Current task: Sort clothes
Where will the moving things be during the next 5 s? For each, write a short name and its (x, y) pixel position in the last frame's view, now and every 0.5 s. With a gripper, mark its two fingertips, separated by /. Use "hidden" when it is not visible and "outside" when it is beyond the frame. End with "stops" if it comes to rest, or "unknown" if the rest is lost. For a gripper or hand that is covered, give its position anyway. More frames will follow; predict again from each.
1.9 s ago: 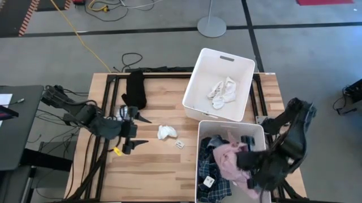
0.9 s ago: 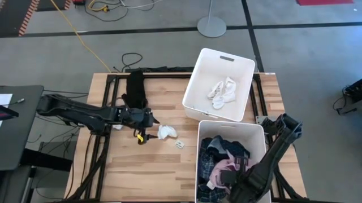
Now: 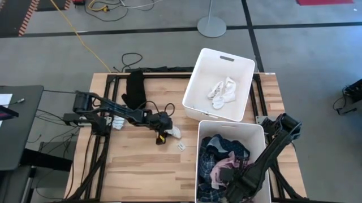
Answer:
white sock with tag: (171, 132) (173, 130) (169, 126) (164, 124) (159, 122) (157, 124) (157, 127) (157, 127) (158, 128) stops
robot's left gripper: (171, 131)/(171, 137) (171, 132)/(171, 132) (167, 128)/(167, 128) (164, 125)/(164, 125) (161, 122)/(161, 122) (160, 125)/(160, 125) (159, 128)/(159, 128) (159, 129)/(159, 129) (160, 129)/(160, 129) (163, 130)/(163, 130) (163, 130)/(163, 130)
robot's right gripper: (235, 177)/(235, 174) (230, 175)/(232, 170) (232, 176)/(234, 165) (235, 174)/(237, 161) (225, 158)/(226, 144) (198, 148)/(199, 134) (184, 143)/(185, 128) (177, 141)/(177, 126) (168, 142)/(168, 127) (162, 139)/(162, 126) (162, 131)/(162, 127)

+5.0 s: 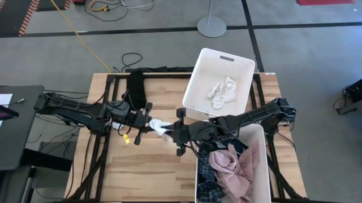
white sock with tag: (161, 127) (172, 113) (183, 98) (195, 94) (206, 93) (217, 92) (214, 91) (213, 91) (210, 93) (206, 95) (203, 97)
robot's left gripper: (163, 130)/(163, 130) (163, 127)/(162, 132) (152, 116)/(151, 127) (143, 114)/(143, 123) (131, 111)/(135, 119) (127, 113)/(132, 121) (123, 118)/(129, 125) (122, 115)/(129, 121) (122, 113)/(127, 119) (124, 114)/(128, 118) (126, 116)/(126, 116)
robot's right gripper: (162, 131)/(162, 127) (165, 125)/(165, 124) (182, 101)/(182, 101) (207, 72)/(207, 71) (215, 69)/(216, 69) (221, 69)/(222, 68) (215, 73)/(216, 73) (215, 75)/(216, 74) (214, 78)/(215, 76) (211, 81)/(218, 73) (208, 86)/(214, 78)

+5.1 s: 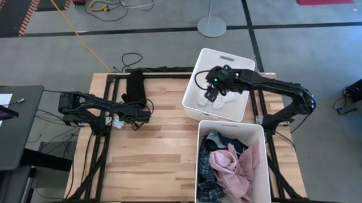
striped sock: (120, 118) (132, 121) (144, 120) (153, 121) (156, 123) (156, 124) (160, 121) (175, 106) (197, 88) (218, 82) (224, 84)
robot's left gripper: (127, 116)/(127, 116) (138, 116)/(138, 116) (151, 114)/(151, 114) (152, 118)/(152, 118) (157, 121)/(157, 121) (157, 121)/(157, 121) (156, 121)/(156, 123) (154, 119)/(154, 126) (153, 123)/(153, 129) stops
robot's right gripper: (207, 87)/(213, 79) (201, 89)/(206, 80) (190, 106)/(192, 95) (174, 124)/(174, 111) (165, 127)/(165, 116) (165, 124)/(165, 122) (165, 122)/(165, 122) (177, 104)/(177, 104) (207, 81)/(207, 81) (228, 75)/(228, 75) (234, 76)/(234, 76)

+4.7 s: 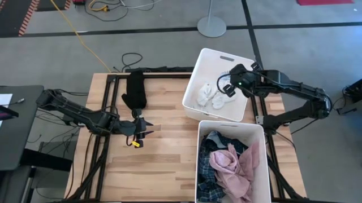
striped sock: (226, 80) (223, 86) (221, 92) (218, 98) hidden hidden (219, 100) stops
black garment: (135, 91) (135, 91) (135, 91) (135, 91) (135, 91) (135, 91) (137, 90) (139, 89) (144, 91) (152, 93) (159, 98)
robot's left gripper: (153, 125)/(154, 131) (153, 125)/(154, 130) (145, 109)/(148, 114) (134, 101)/(140, 107) (132, 96)/(140, 100) (130, 95)/(138, 99) (135, 100)/(142, 105) (138, 103)/(140, 106) (144, 104)/(145, 106) (142, 99)/(143, 101) (146, 105)/(146, 107)
robot's right gripper: (233, 75)/(233, 75) (234, 78)/(234, 78) (232, 83)/(234, 81) (222, 89)/(229, 82) (216, 95)/(223, 87) (213, 100)/(219, 91) (210, 103)/(216, 94) (208, 105)/(213, 96) (203, 109)/(208, 99) (188, 125)/(189, 113) (171, 125)/(171, 117)

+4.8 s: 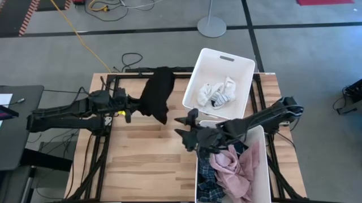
black garment: (157, 95) (163, 104) (169, 113) (169, 114) (169, 114) (169, 114) (169, 112) (174, 111) (179, 112) (195, 121) (216, 140)
robot's left gripper: (144, 101)/(145, 103) (149, 111)/(148, 113) (155, 118)/(154, 121) (155, 121)/(154, 123) (158, 126)/(157, 129) (157, 126)/(156, 131) (152, 123)/(150, 128) (153, 123)/(151, 129) (150, 129)/(147, 134) (148, 129)/(143, 136) (149, 129)/(145, 137)
robot's right gripper: (175, 130)/(175, 119) (166, 120)/(166, 112) (163, 124)/(163, 113) (164, 123)/(164, 110) (163, 121)/(163, 111) (163, 117)/(163, 115) (164, 118)/(164, 117) (165, 120)/(166, 119) (171, 121)/(171, 120) (189, 130)/(189, 129) (217, 147)/(217, 146)

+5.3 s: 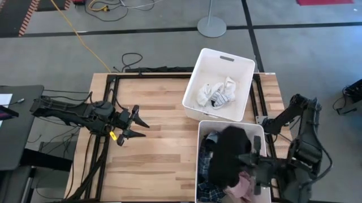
pink shirt: (234, 172) (235, 175) (238, 178) (232, 178) (217, 174) (208, 171) stops
black garment: (228, 157) (233, 157) (230, 158) (219, 157) (201, 152) (193, 147) (193, 149) (195, 152) stops
white plastic basket: (232, 166) (232, 166) (232, 166) (229, 165) (211, 162) (200, 159) stops
dark blue plaid shirt: (218, 166) (218, 166) (218, 166) (214, 165) (198, 163) (189, 160) stops
robot's left gripper: (149, 128)/(146, 136) (154, 131)/(151, 138) (156, 129)/(153, 137) (156, 129)/(153, 137) (155, 130)/(153, 137) (154, 130)/(152, 138) (154, 129)/(152, 137) (154, 127)/(152, 135) (143, 122)/(141, 131) stops
robot's right gripper: (229, 160)/(229, 158) (231, 160)/(231, 159) (226, 165)/(226, 163) (214, 165)/(214, 163) (194, 159)/(193, 157) (185, 152)/(185, 149) (197, 157)/(194, 147) (220, 155)/(217, 140) (241, 159)/(237, 144) (249, 157)/(242, 144) (251, 156)/(245, 146)

